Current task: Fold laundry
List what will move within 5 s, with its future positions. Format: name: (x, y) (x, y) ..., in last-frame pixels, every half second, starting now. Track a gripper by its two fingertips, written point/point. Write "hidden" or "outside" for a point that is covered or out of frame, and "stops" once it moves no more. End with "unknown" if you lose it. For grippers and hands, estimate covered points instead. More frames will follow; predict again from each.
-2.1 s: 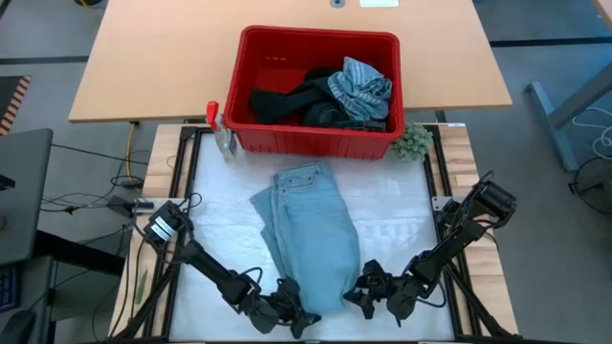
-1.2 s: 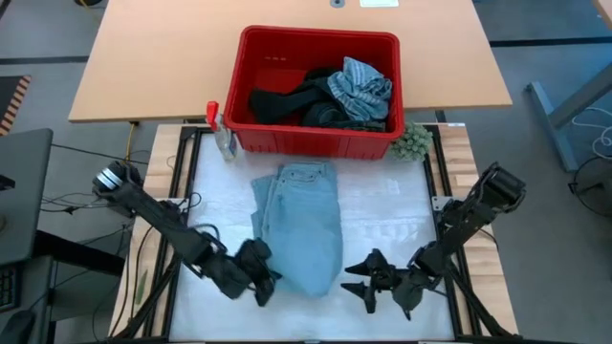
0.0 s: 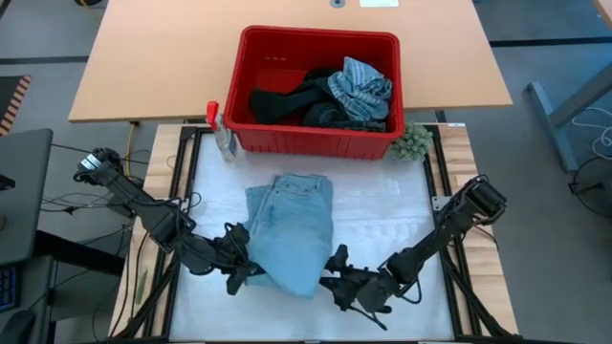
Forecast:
light blue jeans: (291, 234) (291, 235) (289, 238) (286, 243) (285, 244) (285, 245) (282, 249) (278, 255) (275, 259) (274, 262) (272, 266)
robot's left gripper: (267, 271)/(267, 271) (267, 272)/(267, 272) (265, 275)/(265, 275) (256, 283)/(256, 283) (258, 286)/(258, 286) (257, 286)/(257, 286) (251, 291)/(251, 291) (240, 303)/(240, 303) (234, 326)/(234, 326) (231, 333)/(232, 339) (224, 315)/(227, 329)
robot's right gripper: (314, 277)/(312, 262) (314, 271)/(314, 263) (316, 274)/(316, 274) (324, 308)/(324, 302) (309, 299)/(309, 288) (298, 285)/(299, 275) (301, 284)/(301, 283) (297, 270)/(297, 269) (303, 278)/(303, 272) (323, 297)/(323, 286) (321, 241)/(326, 236)

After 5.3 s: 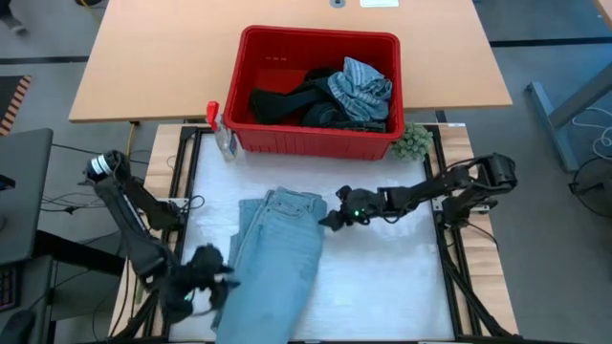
light blue jeans: (272, 268) (272, 268) (272, 268) (272, 268) (273, 267) (273, 264) (268, 261) (261, 260) (261, 263) (261, 263) (266, 255)
robot's left gripper: (236, 270)/(242, 282) (252, 232)/(259, 237) (250, 212)/(258, 216) (262, 215)/(269, 220) (271, 216)/(272, 216) (280, 208)/(280, 208) (251, 211)/(251, 211) (233, 208)/(236, 211) (237, 204)/(243, 210) (259, 246)/(262, 253) (247, 252)/(249, 256)
robot's right gripper: (318, 222)/(326, 218) (314, 222)/(323, 220) (311, 223)/(319, 223) (311, 223)/(319, 224) (314, 224)/(317, 224) (319, 212)/(319, 212) (290, 208)/(290, 208) (288, 204)/(289, 203) (289, 204)/(296, 197) (271, 241)/(274, 232) (285, 212)/(285, 211)

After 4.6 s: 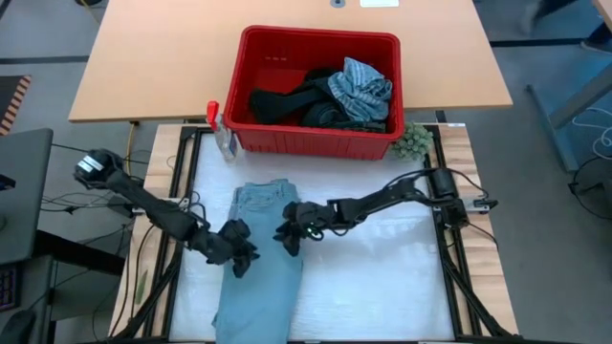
light blue jeans: (261, 263) (268, 251) (272, 243) stops
robot's left gripper: (257, 251)/(260, 256) (249, 247)/(252, 251) (258, 255)/(259, 260) (253, 259)/(255, 264) (254, 231)/(257, 235) (247, 223)/(250, 226) (258, 248)/(260, 253) (256, 279)/(258, 283) (252, 275)/(253, 280) (244, 291)/(245, 297) (249, 284)/(249, 290)
robot's right gripper: (272, 236)/(275, 229) (287, 206)/(287, 206) (280, 202)/(280, 202) (290, 249)/(290, 249) (283, 236)/(283, 235) (286, 239)/(286, 239) (279, 194)/(279, 193) (289, 183)/(289, 183) (278, 210)/(278, 210) (284, 265)/(284, 264) (277, 269)/(277, 268)

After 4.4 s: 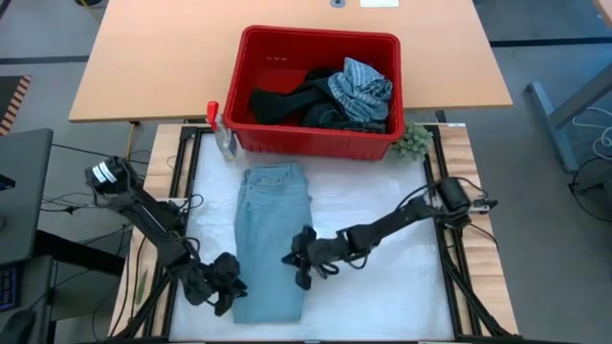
robot's left gripper: (246, 290)/(246, 296) (247, 288)/(248, 294) (243, 296)/(242, 299) (242, 301)/(242, 301) (245, 292)/(245, 292) (244, 292)/(244, 292) (242, 257)/(242, 257) (222, 230)/(229, 233) (228, 234)/(239, 234) (236, 233)/(247, 234) (242, 234)/(253, 237)
robot's right gripper: (282, 261)/(282, 260) (283, 269)/(283, 268) (272, 299)/(272, 298) (279, 312)/(279, 312) (275, 300)/(275, 300) (285, 300)/(285, 300) (285, 269)/(286, 267) (320, 232)/(323, 230) (311, 242)/(321, 239) (292, 243)/(303, 241) (289, 238)/(300, 235)

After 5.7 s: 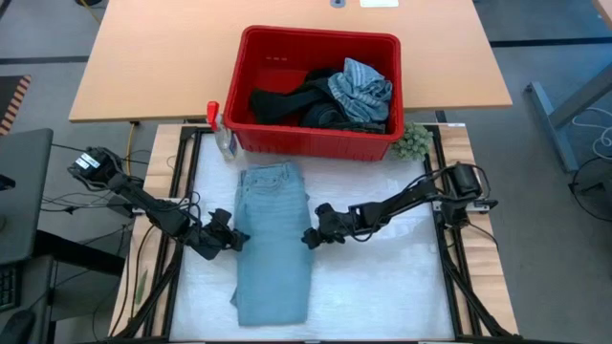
light blue jeans: (274, 245) (274, 245) (272, 247) (275, 250) (279, 232) (277, 214) (278, 183) (289, 204) (301, 226) (312, 248) (312, 248)
robot's left gripper: (245, 237)/(249, 239) (244, 241)/(252, 244) (244, 243)/(251, 245) (256, 245)/(257, 245) (247, 222)/(247, 222) (245, 209)/(245, 209) (252, 177)/(252, 177) (261, 186)/(261, 186) (278, 258)/(278, 258) (293, 271)/(293, 271) (293, 271)/(293, 271)
robot's right gripper: (302, 241)/(313, 236) (298, 244)/(311, 241) (294, 246)/(304, 244) (295, 241)/(297, 240) (300, 208)/(301, 206) (300, 200)/(301, 197) (298, 167)/(299, 163) (305, 178)/(305, 175) (322, 239)/(323, 235) (357, 270)/(355, 245) (354, 252)/(352, 223)

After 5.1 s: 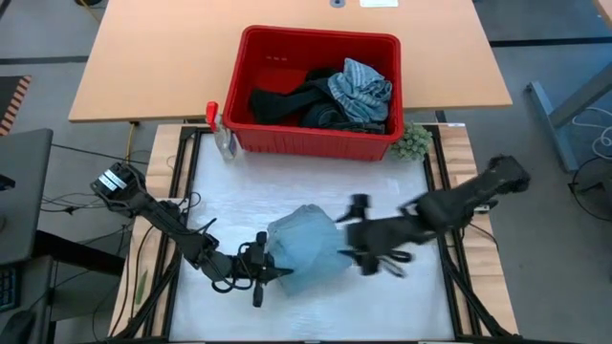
light blue jeans: (312, 248) (312, 249) (304, 258) (299, 264) (318, 259) (312, 161) (315, 195) (318, 230) (319, 250) stops
robot's left gripper: (293, 270)/(293, 271) (293, 270)/(293, 270) (294, 271)/(294, 271) (296, 269)/(296, 271) (269, 248)/(267, 259) (264, 239)/(265, 250) (268, 246)/(270, 257) (278, 225)/(281, 234) (314, 261)/(313, 271) (300, 288)/(300, 294) (287, 277)/(286, 282)
robot's right gripper: (338, 254)/(334, 225) (309, 278)/(301, 251) (311, 274)/(306, 248) (304, 267)/(303, 256) (320, 251)/(320, 245) (324, 167)/(325, 162) (315, 238)/(315, 233) (331, 299)/(327, 272) (345, 277)/(345, 257) (362, 299)/(359, 282) (369, 280)/(367, 267)

